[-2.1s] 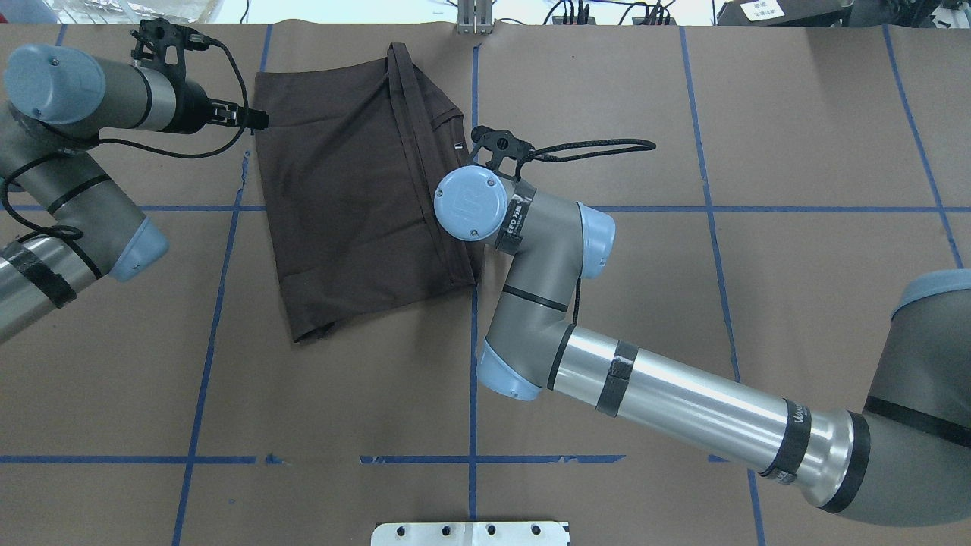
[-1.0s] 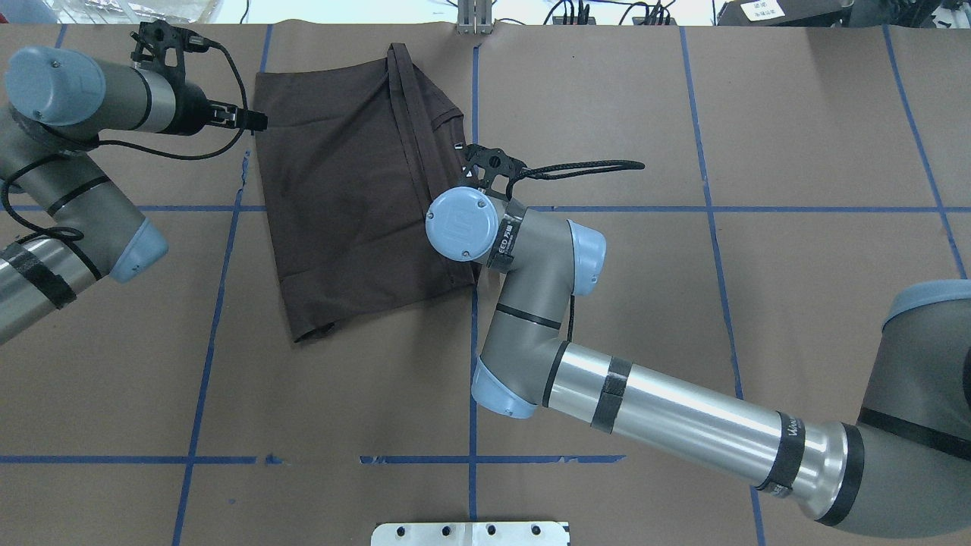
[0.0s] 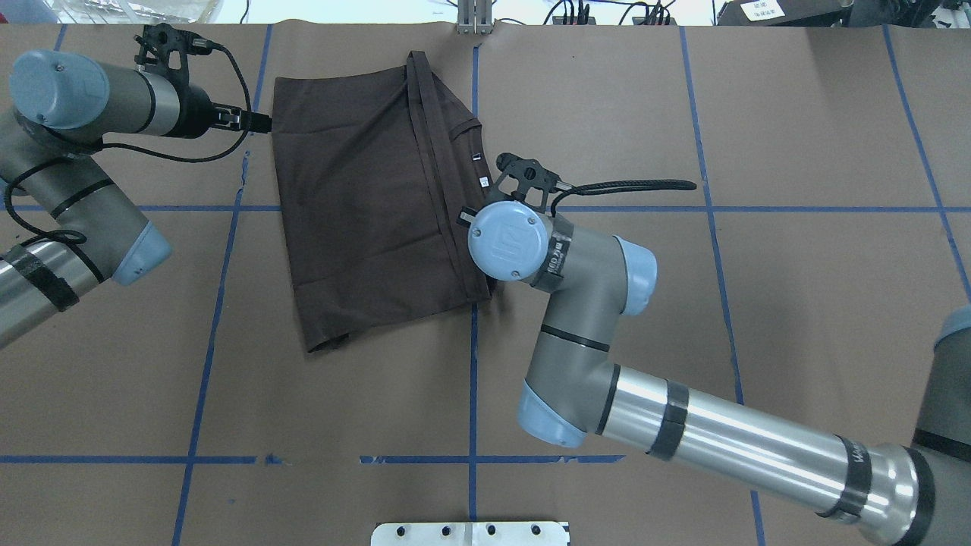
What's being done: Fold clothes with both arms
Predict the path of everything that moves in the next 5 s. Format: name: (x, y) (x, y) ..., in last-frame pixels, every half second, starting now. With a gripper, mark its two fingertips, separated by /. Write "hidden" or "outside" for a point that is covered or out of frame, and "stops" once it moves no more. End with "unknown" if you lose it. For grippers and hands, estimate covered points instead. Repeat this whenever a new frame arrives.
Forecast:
dark brown T-shirt: (382, 200) (430, 233) (471, 261) (483, 270) stops
robot's right gripper: (498, 231)/(499, 231) (549, 285)/(550, 285) (591, 315)/(592, 315) (585, 332)/(612, 336) (549, 380)/(606, 369) (542, 399)/(587, 380) (554, 391)/(573, 380) (553, 388)/(572, 378) (557, 386)/(570, 379) (561, 376)/(561, 376) (577, 369)/(577, 369)

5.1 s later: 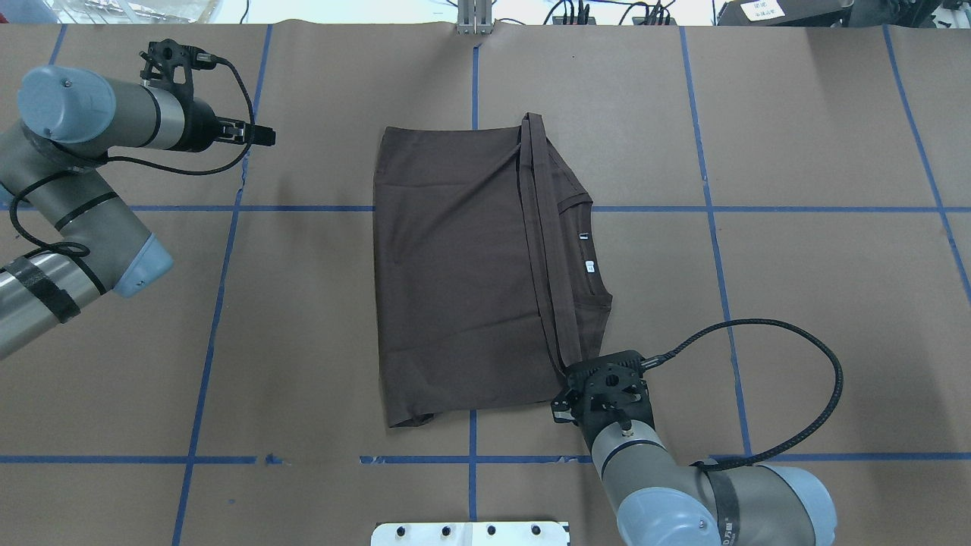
robot's left gripper: (227, 130)/(274, 138) (227, 131)/(274, 139) (231, 133)/(278, 141) (260, 143)/(306, 147) (320, 230)/(370, 228) (366, 371)/(416, 356) (391, 445)/(428, 430) (394, 441)/(429, 427) (390, 420)/(423, 407) stops
robot's right gripper: (585, 371)/(585, 371) (623, 389)/(623, 389) (617, 397)/(621, 397) (588, 364)/(630, 368) (590, 328)/(647, 341) (595, 312)/(650, 330) stops

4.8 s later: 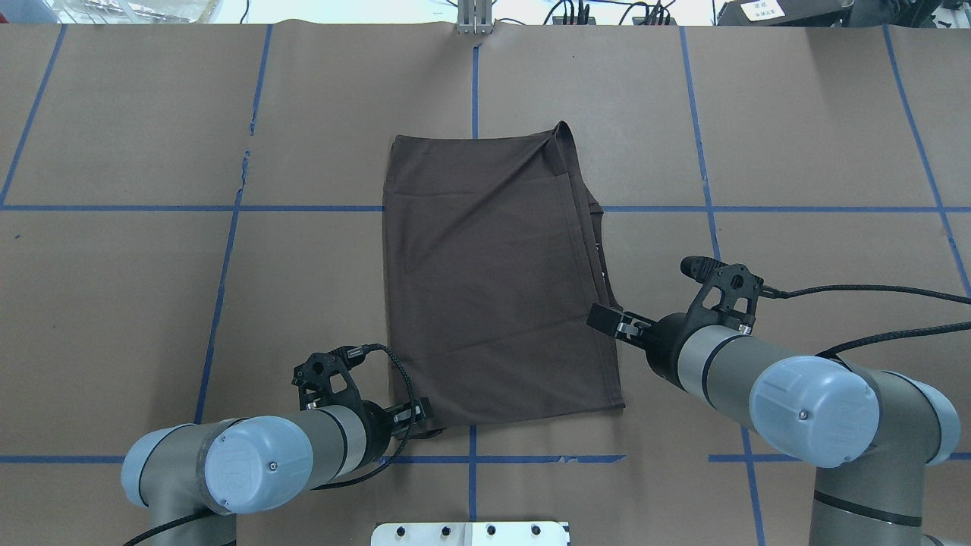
dark brown T-shirt: (498, 282) (498, 282) (498, 282) (498, 282) (498, 282) (498, 282) (498, 282) (498, 282) (498, 282) (496, 283) (489, 325)
robot's left gripper: (393, 423)/(427, 410) (397, 423)/(431, 410) (408, 420)/(428, 412) (420, 415)/(421, 414) (421, 414)/(422, 413) (421, 414)/(423, 414) (422, 415)/(423, 414) (421, 414)/(423, 413) (421, 414)/(423, 413) (426, 412)/(427, 411) (415, 429)/(417, 428)
robot's right gripper: (595, 312)/(650, 330) (595, 313)/(650, 331) (595, 313)/(650, 331) (586, 310)/(638, 334) (553, 339)/(596, 372) (558, 357)/(601, 389) (558, 375)/(601, 405) (559, 373)/(598, 402) (577, 380)/(580, 383) (567, 371)/(570, 374) (571, 379)/(574, 383)

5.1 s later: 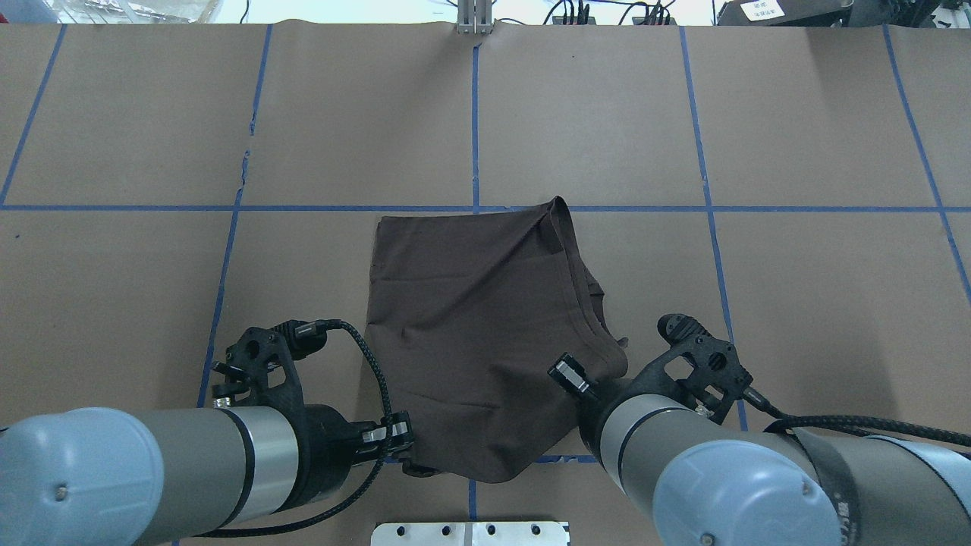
dark brown T-shirt: (487, 337) (483, 320) (479, 306) (479, 303) (479, 301) (479, 300) (479, 299) (479, 299) stops
robot's left gripper: (406, 435)/(408, 434) (385, 386)/(387, 385) (382, 285)/(384, 284) (388, 241)/(389, 241) (386, 243)/(388, 243) (372, 246)/(401, 241) (344, 242)/(401, 239) (341, 239)/(398, 237) stops
robot's right gripper: (576, 386)/(579, 390) (557, 364)/(561, 367) (541, 291)/(544, 294) (544, 269)/(547, 272) (531, 262)/(534, 265) (518, 249)/(540, 263) (477, 276)/(532, 295) (474, 312)/(530, 315) (489, 303)/(544, 302) (500, 258)/(555, 258) (537, 175)/(591, 176)

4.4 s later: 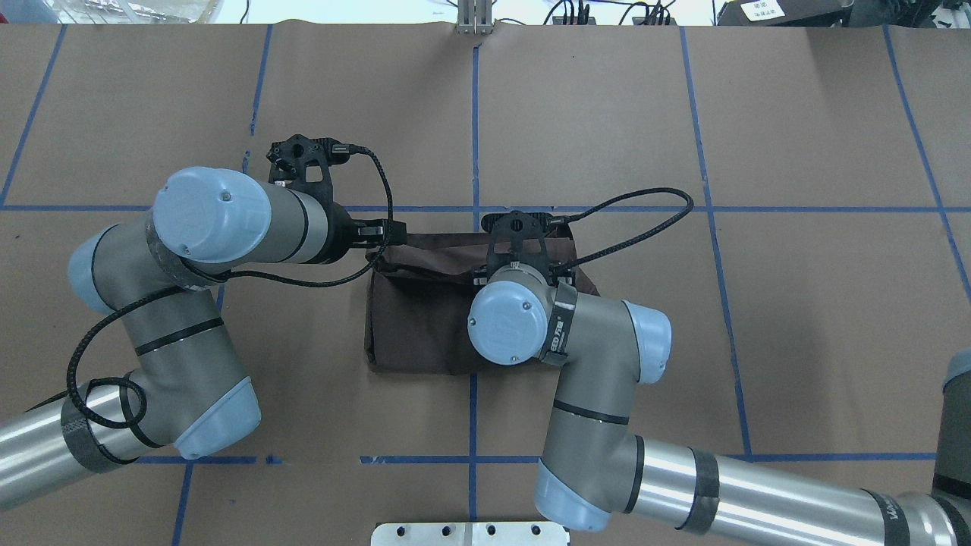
dark brown T-shirt: (481, 297) (482, 293) (482, 288) (482, 288) (482, 288) (482, 288) (482, 288) (482, 288) (482, 284) stops
robot's left gripper: (340, 239)/(398, 237) (336, 241)/(393, 239) (333, 248)/(390, 245) (332, 249)/(389, 247) (318, 244)/(374, 245) (307, 242)/(363, 244) (307, 242)/(362, 244) (307, 243)/(362, 244) (307, 244)/(362, 246) (307, 245)/(363, 247) (324, 245)/(378, 244)
robot's right gripper: (499, 268)/(554, 267) (531, 186)/(584, 187) (539, 149)/(593, 153) (492, 185)/(546, 192) (501, 211)/(538, 216) (512, 220)/(545, 223) (511, 226)/(540, 229) (525, 229)/(526, 229) (538, 207)/(539, 207) (554, 196)/(557, 196) (531, 157)/(576, 164)

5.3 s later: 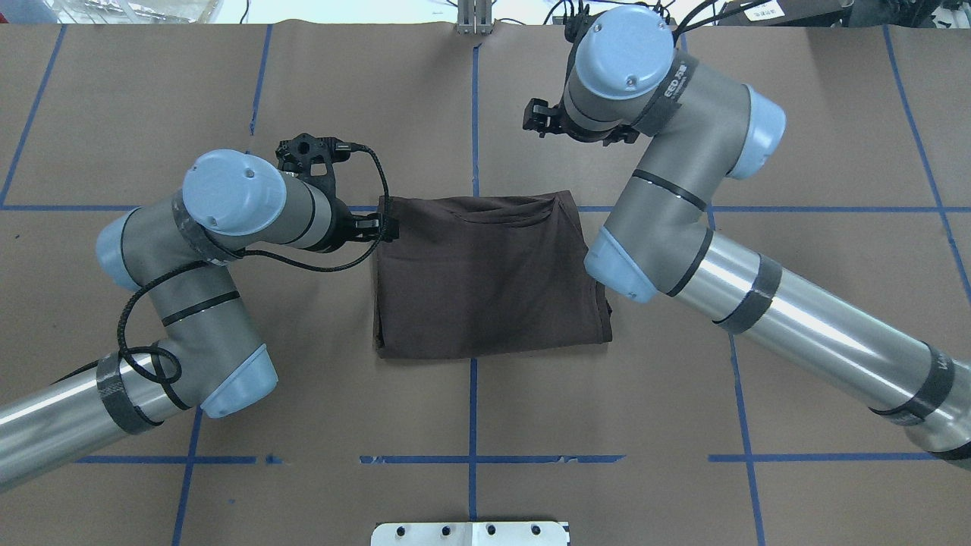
robot's left gripper: (335, 238)/(389, 236) (346, 231)/(399, 228) (358, 227)/(410, 222) (344, 215)/(395, 211) (330, 207)/(382, 203) (302, 177)/(358, 177) (194, 175)/(256, 187) (6, 159)/(70, 178) outside outside outside
robot's right gripper: (544, 134)/(601, 141) (572, 136)/(632, 141) (575, 137)/(635, 142) (578, 141)/(638, 146) (577, 144)/(637, 150) (585, 143)/(646, 148) (696, 106)/(762, 101) (901, 131)/(967, 122) outside outside outside

